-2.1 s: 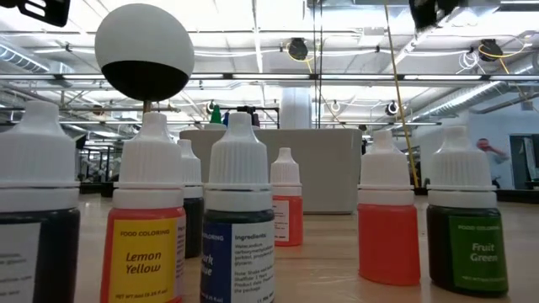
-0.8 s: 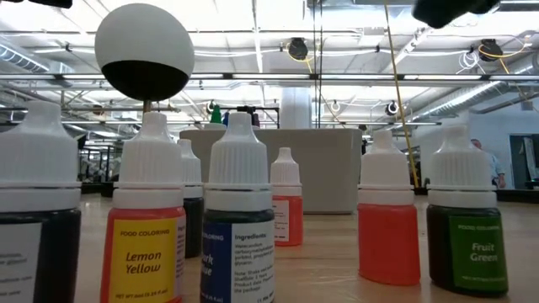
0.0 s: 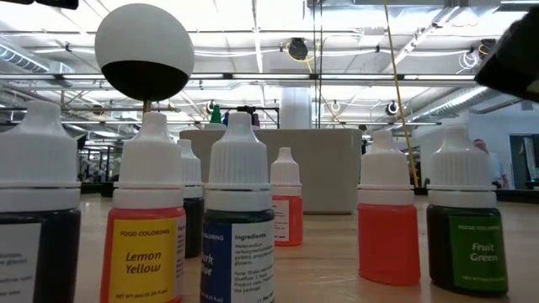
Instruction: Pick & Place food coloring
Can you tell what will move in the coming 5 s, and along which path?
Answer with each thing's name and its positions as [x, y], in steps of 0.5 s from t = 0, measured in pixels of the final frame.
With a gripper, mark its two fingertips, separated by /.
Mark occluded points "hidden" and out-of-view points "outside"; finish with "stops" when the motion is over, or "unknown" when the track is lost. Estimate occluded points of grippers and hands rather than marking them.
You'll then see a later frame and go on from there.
white container: [271, 171] [271, 171] [271, 171] [271, 171] [271, 171] [271, 171] [271, 171] [271, 171] [271, 171] [283, 171] [287, 172]
robot's left gripper: outside outside outside outside outside outside [76, 1]/[68, 1] [109, 18]/[103, 18] stops
robot's right gripper: outside/[530, 162] outside/[516, 188] outside outside outside [313, 81]/[315, 82] [312, 137]/[314, 137] [308, 134]/[309, 135] [315, 140]/[316, 140] [323, 151]/[325, 151] [324, 152]/[327, 152]

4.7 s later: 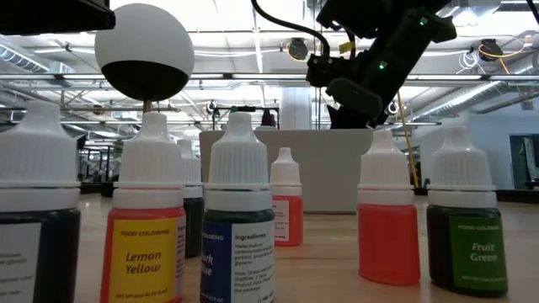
robot's left gripper: [111, 19]/[105, 19] [111, 19]/[105, 20] [111, 20]/[105, 20] [112, 19]/[106, 19] outside outside [41, 16]/outside [109, 117]/[18, 94] [76, 190]/outside [88, 191]/outside [72, 195]/[19, 195]
robot's right gripper: [325, 152]/[326, 152] [324, 153]/[327, 152] [310, 101]/[313, 103] [366, 4]/[365, 5] [379, 60]/[379, 60] [377, 67]/[377, 67] [378, 67]/[378, 67] [378, 67]/[378, 67] [378, 68]/[378, 68] stops

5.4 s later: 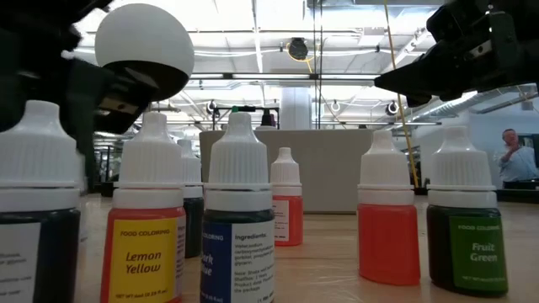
orange-red food coloring bottle: [72, 197] [261, 4] [334, 100] hidden hidden hidden hidden hidden hidden hidden hidden
robot's left gripper: [80, 186]/[52, 188] outside [342, 93]/[341, 93] [364, 134]/[364, 134] [361, 159]/[362, 159] [358, 172]/[360, 173] [363, 69]/[362, 64] outside outside outside outside
robot's right gripper: [375, 71]/[375, 71] [375, 72]/[375, 72] [377, 79]/[377, 79] [377, 80]/[377, 81] [377, 79]/[376, 79] [377, 80]/[377, 80] [377, 79]/[377, 79] [374, 59]/[374, 59] [374, 55]/[374, 55] [373, 47]/[373, 47] [374, 62]/[374, 62]

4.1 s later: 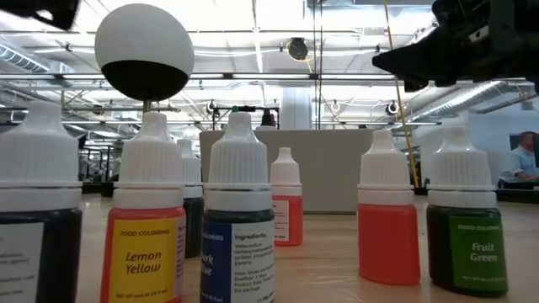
robot's left gripper: outside outside outside outside outside outside outside outside outside outside [223, 17]/[213, 6]
robot's right gripper: [373, 50]/[373, 50] [373, 56]/[373, 56] [374, 64]/[374, 64] stops

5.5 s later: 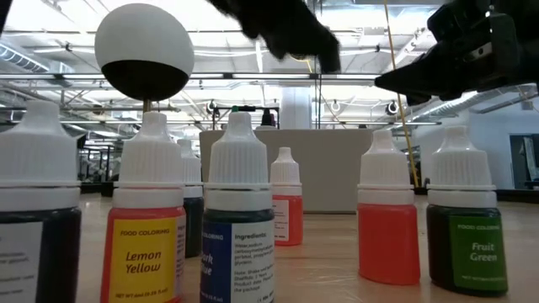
dark food coloring bottle: [329, 54] [342, 120] hidden hidden [339, 109] hidden hidden hidden hidden hidden hidden
robot's left gripper: [338, 56]/[337, 51] [348, 116]/[350, 114] [337, 133]/[338, 132] [338, 144]/[340, 144] [348, 110]/[349, 109] [348, 124]/[349, 122] [352, 155]/[353, 155] [351, 156]/[352, 155] [358, 119]/[359, 113] outside [87, 25]/[86, 25]
robot's right gripper: [375, 71]/[375, 71] [377, 85]/[377, 85] [378, 85]/[378, 85] [378, 85]/[378, 85] [377, 81]/[377, 81] [377, 81]/[377, 81] [377, 79]/[376, 80] [377, 80]/[376, 80] [377, 80]/[376, 80] [377, 81]/[377, 81] [374, 65]/[374, 65]

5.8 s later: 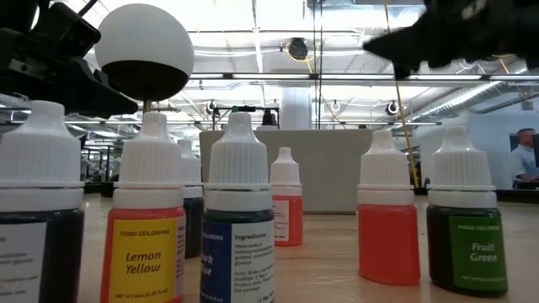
robot's left gripper: [137, 108]/[135, 108] [133, 119]/[131, 118] [126, 120]/[123, 119] [124, 123]/[121, 122] stops
robot's right gripper: [364, 35]/[364, 35] [281, 2]/[281, 2] [254, 47]/[253, 64] [282, 113]/[276, 126] [283, 135]/[277, 147] [275, 116]/[270, 134] [276, 115]/[275, 130] [280, 125]/[278, 135] [286, 142]/[285, 151] [268, 170]/[267, 178] [280, 161]/[278, 170]

